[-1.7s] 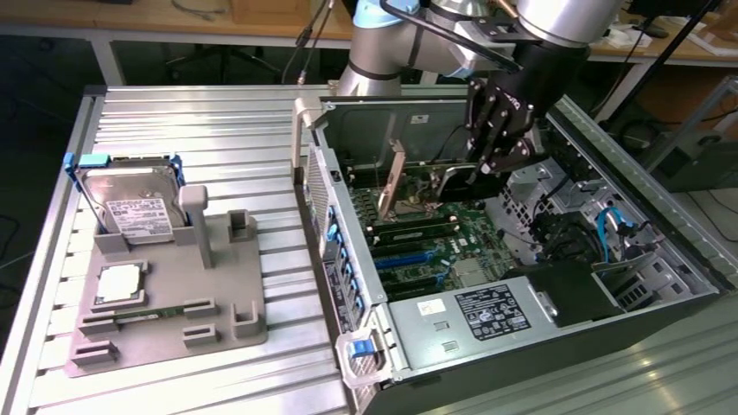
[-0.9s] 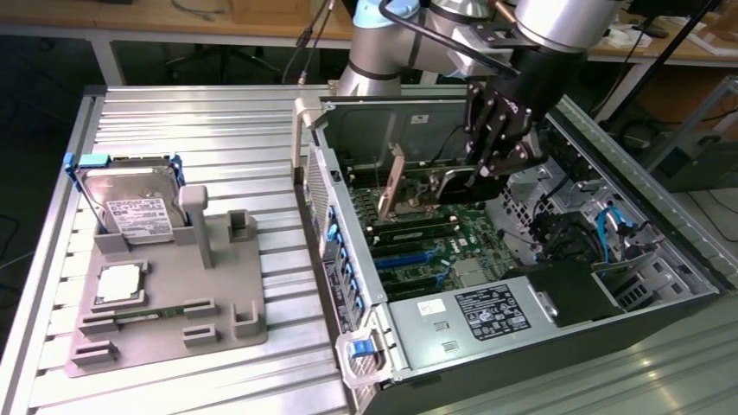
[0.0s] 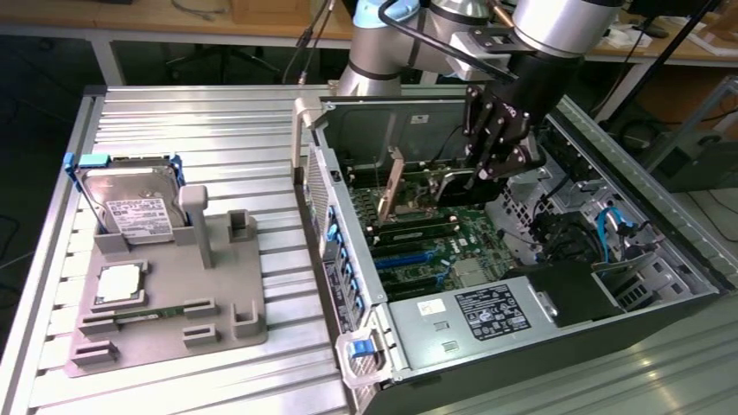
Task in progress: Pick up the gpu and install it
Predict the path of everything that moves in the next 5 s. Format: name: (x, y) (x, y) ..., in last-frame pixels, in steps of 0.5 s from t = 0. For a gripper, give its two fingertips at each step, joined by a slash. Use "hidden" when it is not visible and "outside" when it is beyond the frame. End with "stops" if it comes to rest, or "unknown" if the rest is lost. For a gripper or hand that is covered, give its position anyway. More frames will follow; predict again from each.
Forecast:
graphics card: (441, 191) (440, 192) (439, 194) (438, 195) (438, 195) (437, 196) (437, 197) (436, 200) (435, 203) (434, 206) (431, 211)
gripper: (467, 174)/(473, 184) (466, 175)/(472, 185) (466, 176)/(472, 186) (465, 177)/(471, 187) (465, 178)/(471, 188) (464, 179)/(470, 189) (464, 179)/(470, 189) (464, 179)/(470, 189) (464, 181)/(470, 191) (462, 186)/(467, 196) (459, 193)/(465, 203)

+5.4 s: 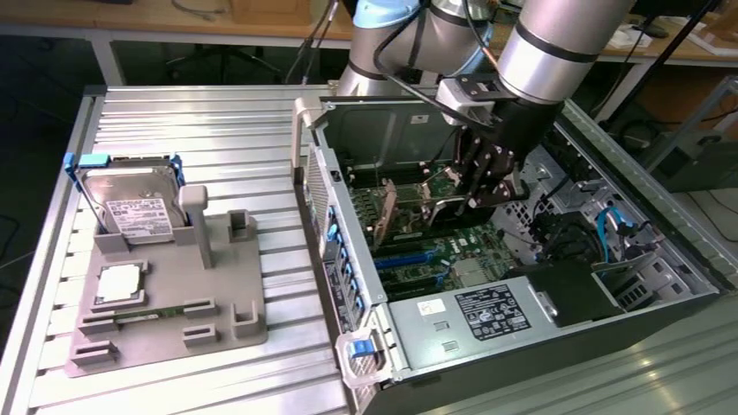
graphics card: (429, 217) (426, 222) (423, 228) (420, 232) (417, 236) (415, 239) (412, 241) (411, 243) stops
gripper: (458, 199)/(464, 209) (458, 207)/(463, 217) (454, 213)/(459, 223) (448, 218)/(453, 228) (441, 223)/(446, 233) (436, 227)/(441, 237) (432, 229)/(436, 239) (429, 231)/(434, 241) (426, 232)/(431, 242) stops

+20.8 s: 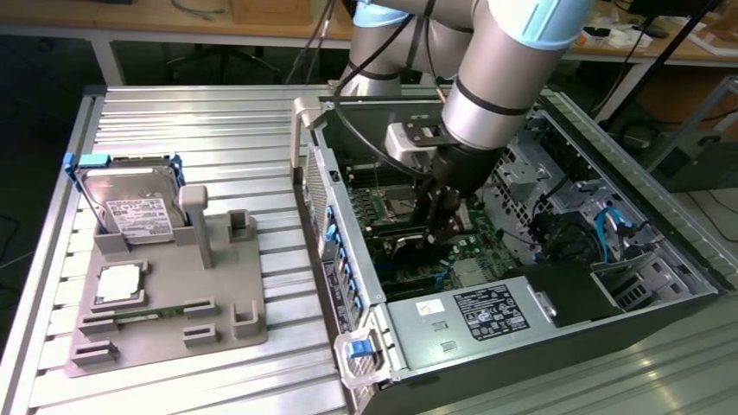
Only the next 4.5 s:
gripper: (415, 227)/(424, 249) (418, 220)/(427, 241) (419, 222)/(426, 239) (422, 229)/(423, 231) stops

